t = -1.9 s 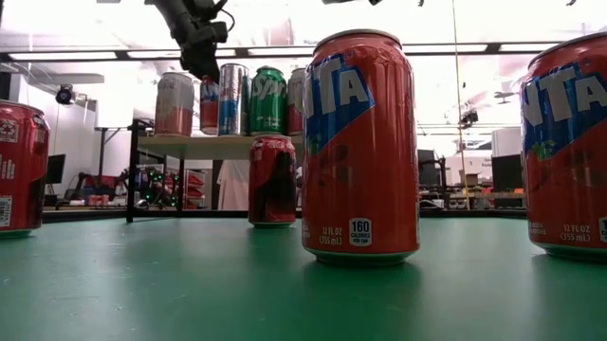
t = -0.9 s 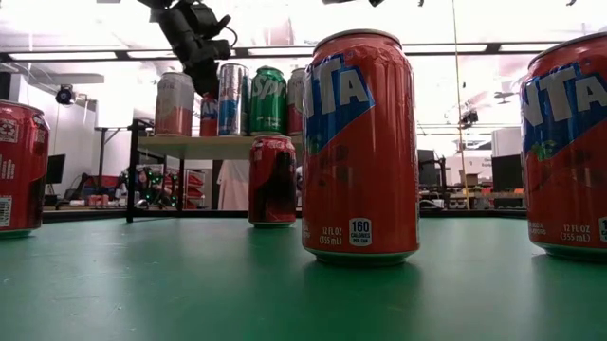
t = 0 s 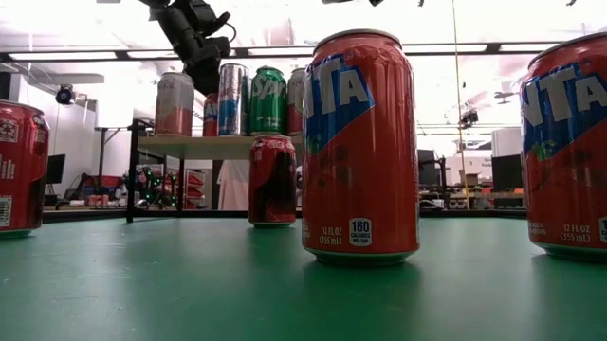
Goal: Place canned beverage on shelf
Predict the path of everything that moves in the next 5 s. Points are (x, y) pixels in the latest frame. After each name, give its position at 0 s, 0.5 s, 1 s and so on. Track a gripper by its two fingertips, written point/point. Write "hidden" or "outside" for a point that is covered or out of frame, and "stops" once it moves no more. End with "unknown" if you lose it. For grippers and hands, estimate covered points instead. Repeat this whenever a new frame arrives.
robot's left gripper: (220, 103)/(223, 98) (216, 68)/(224, 59) (202, 28)/(205, 16) (200, 35)/(202, 30) (210, 55)/(210, 55) (208, 72)/(208, 72) (210, 80)/(210, 80) (213, 84)/(213, 84) (214, 86)/(214, 86) (213, 97)/(213, 97) (209, 91)/(209, 91)
robot's right gripper: (323, 1)/(323, 1) (323, 1)/(323, 2) (320, 2)/(320, 2) (314, 17)/(314, 17) (329, 38)/(329, 38) (341, 61)/(341, 61) (343, 18)/(343, 18) (346, 29)/(346, 29) stops

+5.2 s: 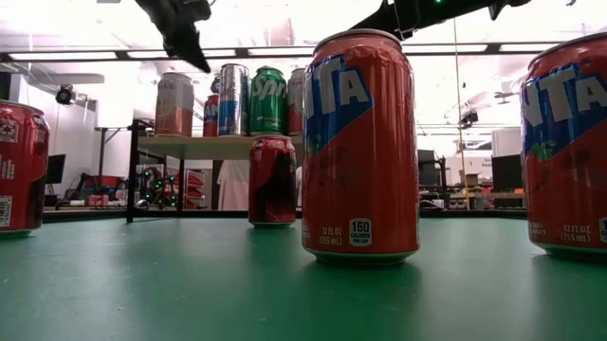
red Fanta can: (360, 148) (360, 148) (360, 148) (360, 148) (360, 148) (360, 148) (360, 148) (360, 148) (360, 148) (360, 148) (345, 126)
robot's left gripper: (210, 74)/(210, 74) (221, 16)/(221, 16) (214, 17)/(214, 17) outside outside outside outside outside outside outside outside
robot's right gripper: (346, 34)/(346, 34) (344, 27)/(344, 27) (342, 3)/(342, 3) (359, 3)/(359, 3) outside (362, 1)/(362, 1) (388, 5)/(388, 5) outside/(405, 5) outside/(388, 53) outside/(380, 70) (396, 98)/(369, 143)

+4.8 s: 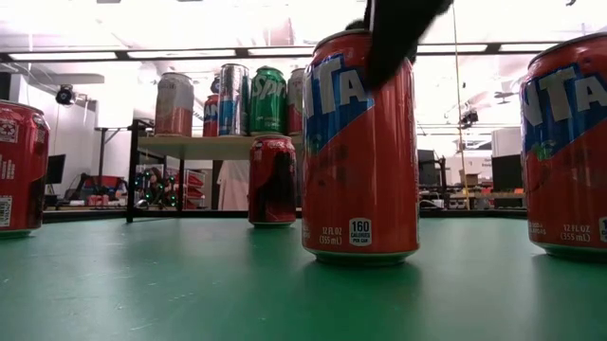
red Fanta can: (360, 148) (321, 94) (282, 39) (260, 28) (241, 27) (225, 23) (207, 13) (181, 6) (178, 33) (193, 54) (191, 63)
robot's left gripper: outside outside outside (233, 20)/outside (241, 31)/(225, 12) (241, 32)/(230, 16) (236, 29)/(235, 18) (201, 8)/outside (189, 48)/(202, 32) (202, 70)/(217, 58) (199, 77)/(215, 67)
robot's right gripper: (405, 67)/(375, 119) (379, 83)/(355, 118) (303, 18)/(288, 21) (263, 2)/outside (248, 1)/(245, 4) outside outside outside outside/(302, 7) outside outside

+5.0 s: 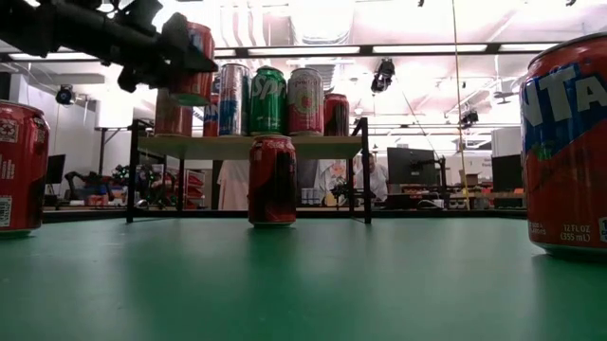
red Fanta can: (191, 63) (182, 78) (189, 73) (196, 69) (201, 65) (204, 62) (208, 59) (211, 57) (208, 52) (207, 56) (196, 74)
robot's left gripper: (199, 77)/(215, 67) (189, 91)/(207, 81) (191, 83)/(208, 73) (201, 79)/(218, 67) (210, 74)/(227, 62) (208, 72)/(225, 60) (204, 66)/(223, 51) (199, 65)/(216, 52) (204, 65)/(221, 54) (205, 68)/(219, 60) (192, 85)/(209, 79)
robot's right gripper: outside outside (184, 2)/(205, 21) (186, 19)/(206, 38) (183, 29)/(203, 47) (185, 29)/(201, 44) (190, 29)/(205, 43) (194, 23)/(209, 37) (192, 16)/(207, 32) (190, 12)/(208, 31) (194, 5)/(211, 24)

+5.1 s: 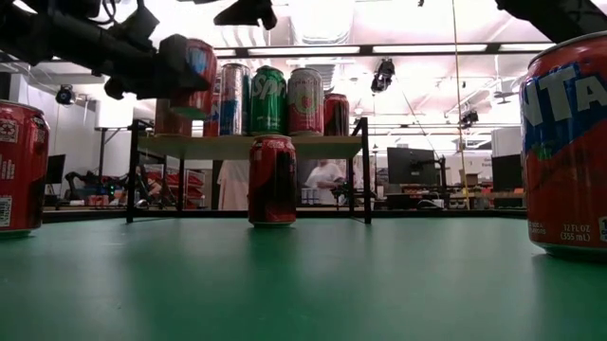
red Fanta can: (193, 79) (191, 86) (194, 90) (198, 97) (200, 99) (200, 101) (201, 102) (202, 103) (202, 103) (205, 103) (209, 103)
robot's left gripper: (189, 90)/(207, 84) (185, 97)/(205, 91) (189, 100)/(211, 94) (192, 107)/(214, 101) (192, 110)/(215, 105) (191, 111)/(216, 106) (192, 114)/(218, 110) (192, 114)/(217, 110) (192, 112)/(218, 108) (194, 117)/(221, 114) (200, 118)/(227, 116)
robot's right gripper: (197, 0)/(214, 20) outside outside outside outside outside outside outside outside outside outside

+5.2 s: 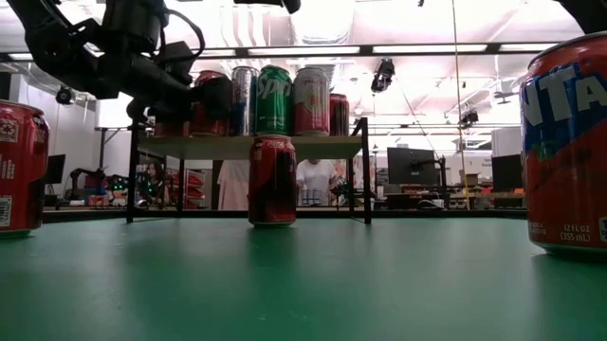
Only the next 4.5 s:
robot's left gripper: (199, 117)/(226, 115) (197, 119)/(227, 119) (195, 113)/(226, 111) (192, 105)/(222, 101) (187, 92)/(217, 86) (175, 62)/(203, 55) (195, 48)/(197, 48) (198, 92)/(198, 92) (209, 105)/(209, 105) (211, 106)/(211, 106)
robot's right gripper: outside outside outside outside outside outside outside/(260, 12) (286, 36)/(291, 47) stops

